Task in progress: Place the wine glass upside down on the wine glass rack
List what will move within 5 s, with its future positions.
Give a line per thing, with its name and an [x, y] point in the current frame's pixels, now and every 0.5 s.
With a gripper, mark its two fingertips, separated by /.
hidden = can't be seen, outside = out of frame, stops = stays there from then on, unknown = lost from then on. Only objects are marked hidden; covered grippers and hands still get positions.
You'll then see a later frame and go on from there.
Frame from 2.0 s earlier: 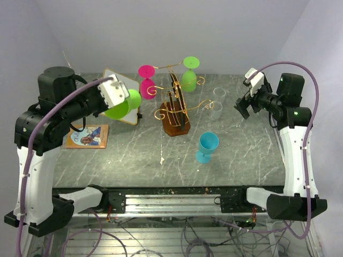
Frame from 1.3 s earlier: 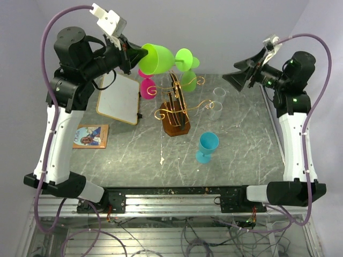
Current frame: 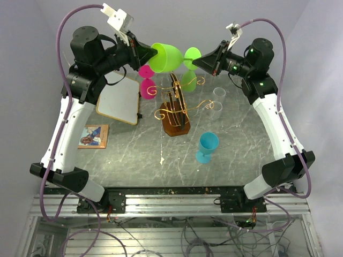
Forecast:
green plastic wine glass: [171, 58] [178, 64] [200, 66] [217, 76] [225, 84] [215, 89] [206, 93] [200, 96] [195, 100] stops
robot's left gripper: [158, 51]/[158, 51] [153, 50]/[163, 59] [137, 50]/[153, 64] [131, 51]/[148, 66] [128, 52]/[145, 67] stops
robot's right gripper: [193, 61]/[194, 61] [198, 59]/[199, 58] [224, 58]/[225, 58] [250, 56]/[251, 56] [245, 66]/[246, 65] [233, 70]/[233, 69] [222, 74]/[222, 73] [213, 76]/[213, 75] [203, 79]/[203, 78] stops

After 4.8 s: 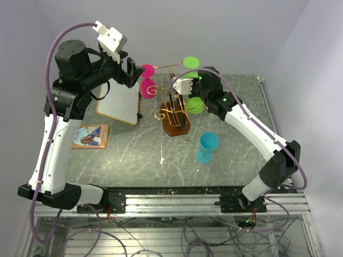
robot's right gripper: [202, 79]/[202, 78] [200, 79]/[200, 78] [198, 78]/[198, 77] [201, 76]/[201, 75] [205, 75]/[205, 74] [206, 77]/[206, 76] [206, 79]/[206, 78] [205, 82]/[205, 81] [204, 83]/[204, 82] [202, 85]/[203, 83] [202, 89]/[202, 85]

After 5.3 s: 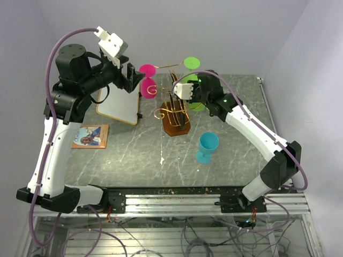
blue plastic wine glass: [207, 147] [207, 147] [207, 147] [207, 147] [207, 147] [209, 148] [214, 150] [210, 141] [200, 121] [195, 87] [192, 75]
robot's left gripper: [129, 59]/[145, 74] [129, 60]/[145, 75] [124, 64]/[142, 78] [123, 67]/[141, 81] [121, 67]/[138, 81] [121, 67]/[139, 81] [122, 68]/[139, 81] [122, 68]/[139, 81] [124, 69]/[141, 81] [137, 73]/[150, 80] [153, 76]/[161, 78]
robot's right gripper: [200, 90]/[201, 83] [196, 91]/[199, 80] [213, 92]/[223, 73] [220, 131]/[229, 115] [214, 138]/[221, 128] [214, 139]/[219, 131] [218, 139]/[219, 137] [212, 131]/[212, 131] [204, 110]/[204, 110] [204, 74]/[205, 73] [204, 61]/[204, 60]

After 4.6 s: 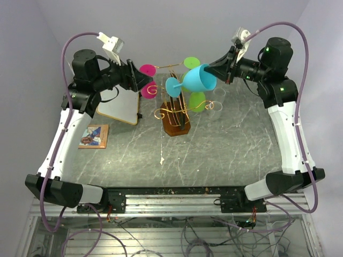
blue plastic wine glass: [193, 80] [191, 73] [189, 74] [185, 77] [170, 75] [141, 66] [130, 75] [132, 96] [141, 110] [150, 113] [157, 111]
robot's left gripper: [141, 73]/[152, 79] [157, 78]/[164, 80] [165, 83]/[169, 83] [166, 82]/[166, 82] [148, 73]/[148, 73] [117, 65]/[117, 65] [98, 62]/[98, 62] [114, 78]/[114, 78] [134, 87]/[134, 87] [150, 91]/[150, 91] [159, 90]/[159, 90]
robot's right gripper: [204, 68]/[205, 67] [203, 61]/[204, 61] [201, 62]/[201, 62] [198, 65]/[198, 64] [197, 74]/[204, 63] [204, 78]/[214, 64] [205, 79]/[216, 66] [208, 79]/[219, 66] [211, 80]/[222, 67] [213, 80]/[223, 68] [214, 82]/[224, 70]

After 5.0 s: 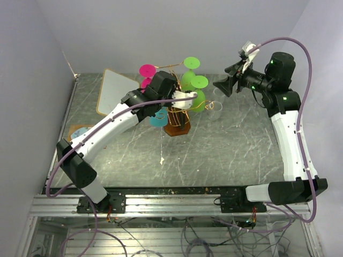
blue plastic wine glass: [158, 110] [160, 107] [160, 104] [158, 101] [156, 103] [153, 106] [155, 108] [155, 110] [154, 107] [154, 104] [154, 103]
robot's left gripper: [160, 89]/[160, 89] [160, 87]/[160, 87] [157, 85]/[157, 85] [154, 83]/[154, 83] [150, 87]/[150, 87] [150, 88]/[150, 88] [153, 91]/[153, 91] [154, 92]/[154, 94] [154, 93]/[155, 96] [155, 94]/[156, 101] [154, 96]/[155, 107]
robot's right gripper: [214, 82]/[224, 70] [215, 83]/[225, 70] [215, 83]/[225, 71] [216, 83]/[226, 71] [216, 83]/[226, 71] [217, 83]/[227, 71] [217, 84]/[228, 71] [218, 84]/[228, 72] [219, 84]/[229, 72] [220, 84]/[232, 71] [225, 85]/[239, 72]

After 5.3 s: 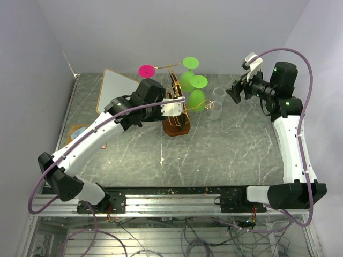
clear wine glass: [214, 112] [214, 112] [214, 112] [214, 112] [214, 112] [214, 112] [215, 113] [218, 116] [226, 116] [246, 108] [249, 91]
robot's left gripper: [149, 94]/[151, 111] [127, 88]/[135, 108] [122, 87]/[131, 107] [123, 88]/[132, 107] [124, 88]/[132, 107] [124, 88]/[133, 108] [125, 89]/[133, 108] [124, 89]/[133, 108] [124, 89]/[133, 108] [120, 77]/[134, 94] [126, 76]/[141, 92]
robot's right gripper: [226, 90]/[240, 77] [223, 104]/[234, 97] [220, 106]/[227, 102] [219, 103]/[224, 100] [218, 104]/[221, 103] [219, 104]/[222, 103] [220, 105]/[222, 104] [223, 108]/[224, 107] [229, 108]/[230, 107] [257, 103]/[258, 102] [265, 83]/[267, 83]

